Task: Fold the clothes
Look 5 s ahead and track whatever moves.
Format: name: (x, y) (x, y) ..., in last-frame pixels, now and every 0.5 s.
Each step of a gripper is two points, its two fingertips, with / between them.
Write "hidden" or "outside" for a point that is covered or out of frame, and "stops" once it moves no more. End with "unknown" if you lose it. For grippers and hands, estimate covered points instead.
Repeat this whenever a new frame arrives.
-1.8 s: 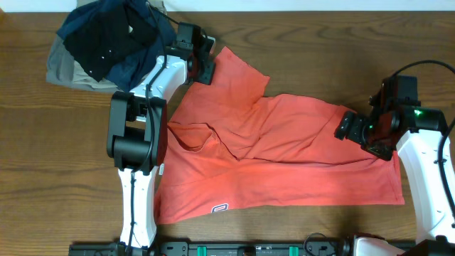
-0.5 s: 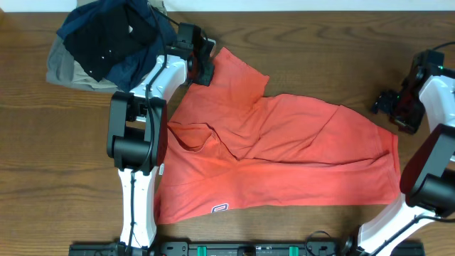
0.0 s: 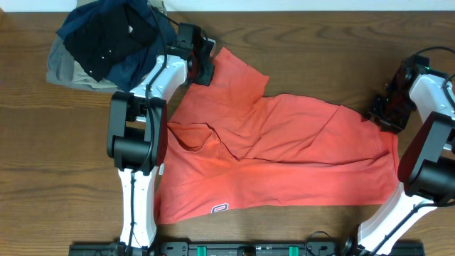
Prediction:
coral red T-shirt: (262, 154) (262, 154) (262, 154) (262, 156) (264, 159) (265, 163) (267, 166) stops
robot's left gripper: (206, 73)/(207, 73) (206, 73)/(206, 74) (204, 77)/(205, 77) (195, 68)/(196, 68) (186, 100)/(187, 100) (177, 115)/(178, 115) (174, 143)/(174, 143) stops
robot's right gripper: (364, 120)/(381, 129) (366, 123)/(381, 130) (372, 126)/(372, 126) (376, 125)/(376, 125) (379, 134)/(379, 134) (391, 131)/(391, 131) (386, 149)/(388, 150) (373, 130)/(404, 150) (362, 113)/(391, 129) (364, 132)/(369, 134) (370, 142)/(370, 142)

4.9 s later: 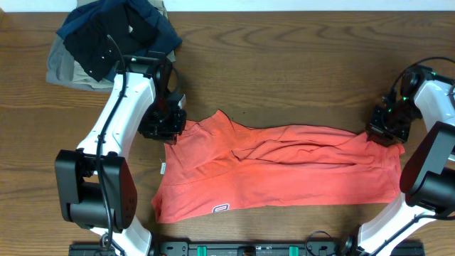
coral red T-shirt: (267, 168) (265, 171) (264, 173) (262, 174) (262, 174) (262, 174) (262, 174) (262, 174) (262, 174) (262, 176) (262, 180)
robot's left gripper: (175, 142)/(176, 142) (175, 145)/(176, 145) (173, 145)/(175, 145) (173, 128)/(201, 131) (187, 137)/(214, 141) (174, 139)/(201, 141) (180, 147)/(204, 148) (186, 147)/(208, 147) (197, 147)/(198, 147) (186, 153)/(187, 153) (167, 162)/(168, 162)
robot's right gripper: (369, 140)/(369, 140) (375, 150)/(375, 150) (386, 159)/(386, 159) (371, 174)/(371, 174) (366, 169)/(375, 177) (356, 158)/(385, 182) (355, 158)/(384, 182) (355, 158)/(384, 182) (355, 158)/(384, 182) (356, 153)/(385, 176) (358, 149)/(385, 170)

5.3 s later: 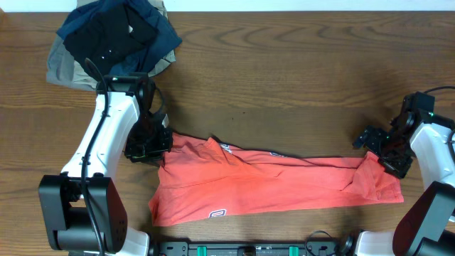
coral red T-shirt: (259, 182) (259, 182) (259, 182) (263, 181) (260, 176) (263, 173) (259, 177) stops
robot's left gripper: (163, 165)/(164, 164) (163, 166)/(163, 166) (163, 166)/(163, 166) (164, 158)/(165, 158) (144, 154)/(145, 154) (142, 155)/(142, 154) (146, 160)/(147, 160) (151, 174)/(151, 174) (140, 185)/(158, 179) (155, 169)/(166, 166) (218, 148)/(219, 148)
robot's right gripper: (355, 147)/(384, 169) (354, 151)/(374, 165) (357, 163)/(362, 167) (378, 144)/(378, 144) (390, 139)/(390, 139) (404, 114)/(404, 114) (387, 143)/(387, 143) (405, 153)/(405, 154) (390, 138)/(408, 161) (349, 124)/(367, 137) (314, 136)/(317, 137)

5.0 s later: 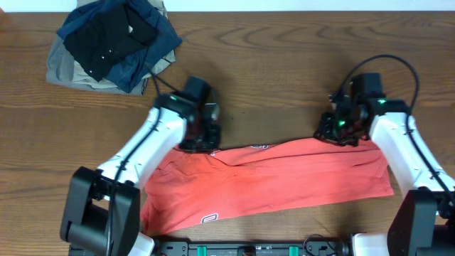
coral red T-shirt: (257, 179) (257, 179) (257, 179) (257, 179) (256, 180) (256, 182) (252, 182) (246, 183) (242, 184) (245, 184) (246, 184)
robot's left gripper: (218, 148)/(219, 148) (246, 163)/(247, 163) (232, 181)/(233, 181) (215, 183)/(216, 183) (207, 182)/(208, 182) (192, 183)/(192, 183) (175, 179)/(175, 179) (155, 168)/(155, 168) (152, 165)/(153, 165) stops
robot's right gripper: (314, 136)/(317, 137) (301, 150)/(306, 151) (308, 152)/(315, 154) (316, 160)/(318, 161) (317, 160)/(320, 161) (323, 160)/(329, 163) (345, 158)/(355, 165) (371, 152)/(387, 164) (352, 172)/(352, 172) (356, 180)/(357, 181) (383, 151)/(397, 163)

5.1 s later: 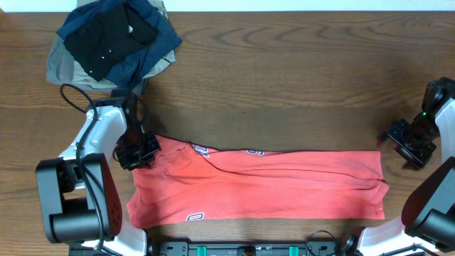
coral red T-shirt: (247, 184) (247, 184) (247, 185) (249, 184) (254, 181) (259, 178) stops
robot's left gripper: (150, 164)/(153, 163) (136, 166)/(166, 152) stops
robot's right gripper: (378, 146)/(404, 169) (361, 169)/(387, 196) (355, 175)/(380, 201) (368, 182)/(368, 182) (390, 152)/(390, 152) (377, 140)/(377, 141) (327, 148)/(328, 149) (289, 152)/(311, 155) (319, 133)/(356, 141) (305, 158)/(330, 163) (310, 163)/(320, 165)

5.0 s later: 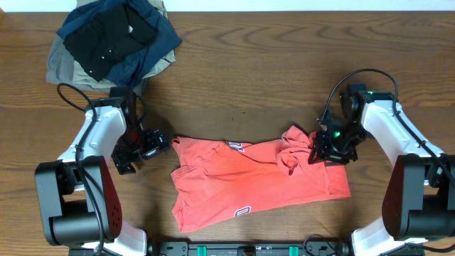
robot's left gripper: (136, 168)/(166, 153) (136, 168)/(166, 153) (136, 168)/(166, 153) (136, 168)/(166, 153) (136, 168)/(166, 153) (136, 168)/(166, 153) (136, 168)/(166, 153) (136, 168)/(166, 153) (136, 168)/(166, 153) (138, 164)/(163, 146) (170, 177)/(192, 163)
robot's right gripper: (310, 163)/(320, 165) (305, 173)/(315, 175) (277, 183)/(288, 183) (303, 141)/(318, 142) (298, 152)/(298, 152) (275, 150)/(278, 151) (266, 131)/(283, 132) (282, 167)/(283, 168) (267, 170)/(277, 171) (343, 109)/(379, 126) (374, 113)/(410, 135)

